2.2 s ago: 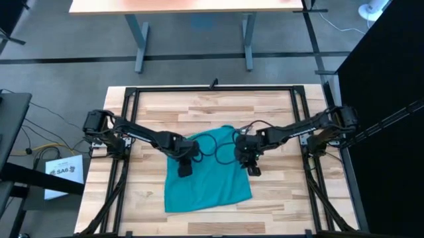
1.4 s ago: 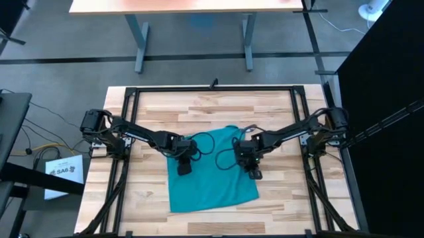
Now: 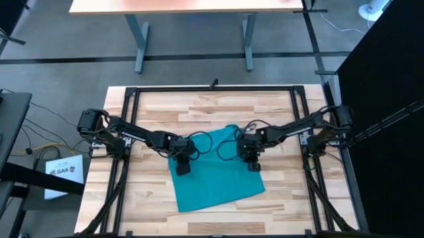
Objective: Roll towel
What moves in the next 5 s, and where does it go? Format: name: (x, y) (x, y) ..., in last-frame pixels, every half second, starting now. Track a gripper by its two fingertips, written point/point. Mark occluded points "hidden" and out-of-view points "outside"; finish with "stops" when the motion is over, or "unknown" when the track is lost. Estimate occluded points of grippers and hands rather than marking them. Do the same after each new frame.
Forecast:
teal towel: (213, 169) (211, 168) (211, 168) (210, 168) (207, 166) (207, 166) (207, 166) (206, 165) stops
left gripper: (185, 164)/(185, 158) (183, 165)/(183, 159) (182, 165)/(182, 159) (180, 165)/(180, 159) (180, 165)/(180, 159) (182, 163)/(182, 157) (178, 161)/(178, 155) (174, 159)/(174, 153) (171, 157)/(171, 152) (169, 164)/(170, 158) (171, 184)/(172, 178)
right gripper: (250, 162)/(249, 156) (254, 154)/(252, 148) (250, 150)/(249, 144) (246, 148)/(245, 142) (248, 142)/(247, 136) (251, 152)/(249, 145) (254, 165)/(252, 158) (255, 177)/(253, 170) (255, 189)/(253, 182) (248, 180)/(247, 173) (233, 141)/(233, 135)

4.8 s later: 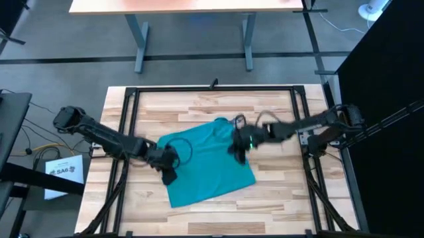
teal towel: (205, 163) (205, 163) (205, 162) (204, 163) (203, 164) (204, 168) (204, 171) stops
left gripper: (170, 174)/(171, 168) (173, 195)/(175, 189) (173, 199)/(175, 194) (169, 200)/(172, 195) (167, 196)/(169, 190) (161, 184)/(163, 177) (161, 183)/(164, 174) (163, 194)/(166, 182) (169, 212)/(171, 196) (179, 207)/(180, 192) (167, 212)/(167, 196)
right gripper: (238, 155)/(237, 149) (226, 130)/(227, 125) (225, 127)/(225, 122) (227, 129)/(227, 123) (231, 152)/(230, 147) (237, 180)/(235, 174) (239, 191)/(237, 183) (242, 199)/(239, 189) (244, 213)/(241, 200) (240, 208)/(238, 195) (245, 206)/(242, 192)

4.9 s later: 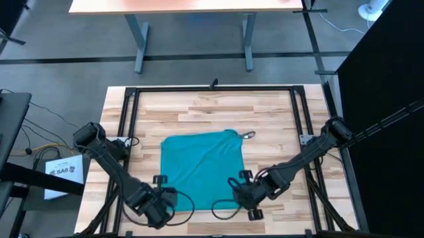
teal towel: (203, 172) (203, 172) (203, 172) (203, 172) (203, 173) (207, 176) (209, 179) (210, 176) (210, 173) stops
left gripper: (166, 212)/(167, 196) (169, 213)/(170, 199) (167, 212)/(167, 206) (167, 211)/(167, 207) (168, 210)/(168, 208) (167, 211)/(167, 209) (166, 210)/(166, 207) (169, 202)/(169, 199) (169, 193)/(169, 190) (167, 185)/(167, 182) (168, 181)/(168, 175)
right gripper: (246, 206)/(242, 191) (242, 210)/(240, 196) (242, 206)/(241, 201) (241, 207)/(241, 203) (241, 208)/(241, 206) (244, 213)/(244, 211) (247, 217)/(247, 214) (247, 213)/(247, 210) (244, 205)/(244, 202) (242, 198)/(242, 194) (242, 193)/(242, 186)

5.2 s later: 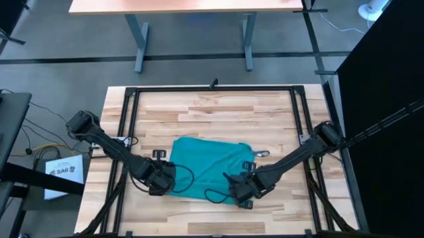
left gripper: (168, 180)/(168, 172) (164, 194)/(165, 182) (166, 192)/(167, 180) (167, 192)/(167, 179) (167, 191)/(168, 179) (167, 191)/(168, 179) (167, 190)/(168, 179) (168, 189)/(168, 180) (168, 186)/(168, 180) (169, 183)/(169, 178) (170, 180)/(170, 176)
right gripper: (242, 191)/(242, 182) (249, 210)/(248, 197) (248, 212)/(247, 199) (237, 198)/(237, 185) (228, 189)/(228, 176) (224, 186)/(224, 173) (223, 187)/(223, 175) stops

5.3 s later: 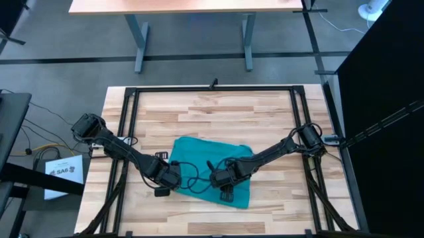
teal towel: (210, 172) (210, 172) (210, 171) (211, 171) (211, 171) (212, 173) (215, 175) (217, 174) (219, 173) (220, 171) (220, 169)
left gripper: (171, 178)/(171, 175) (172, 184)/(172, 179) (174, 190)/(174, 183) (175, 196)/(175, 188) (175, 193)/(175, 187) (175, 191)/(175, 188) (175, 189)/(175, 186) (177, 184)/(177, 181) (179, 178)/(179, 176) (179, 177)/(179, 173) (179, 176)/(179, 172)
right gripper: (223, 190)/(223, 178) (229, 196)/(229, 185) (234, 202)/(234, 192) (239, 208)/(240, 198) (238, 206)/(239, 201) (241, 207)/(241, 204) (245, 207)/(245, 205) (247, 203)/(247, 200) (249, 199)/(249, 196) (249, 192)/(249, 189) (248, 186)/(248, 182)

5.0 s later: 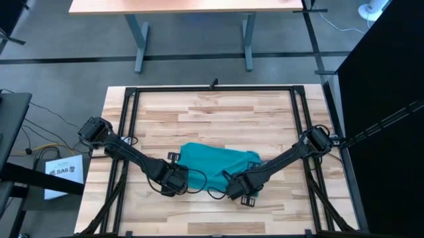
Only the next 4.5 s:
left gripper: (179, 176)/(179, 172) (178, 180)/(178, 171) (177, 182)/(178, 170) (178, 181)/(178, 169) (178, 180)/(178, 168) (179, 179)/(180, 167) (181, 177)/(183, 165) stops
right gripper: (248, 186)/(248, 182) (252, 192)/(253, 184) (253, 191)/(254, 179) (252, 182)/(252, 170) (256, 181)/(257, 169) (257, 190)/(258, 178) (255, 193)/(256, 180) (238, 179)/(238, 167) (236, 186)/(236, 174) (236, 186)/(236, 175)

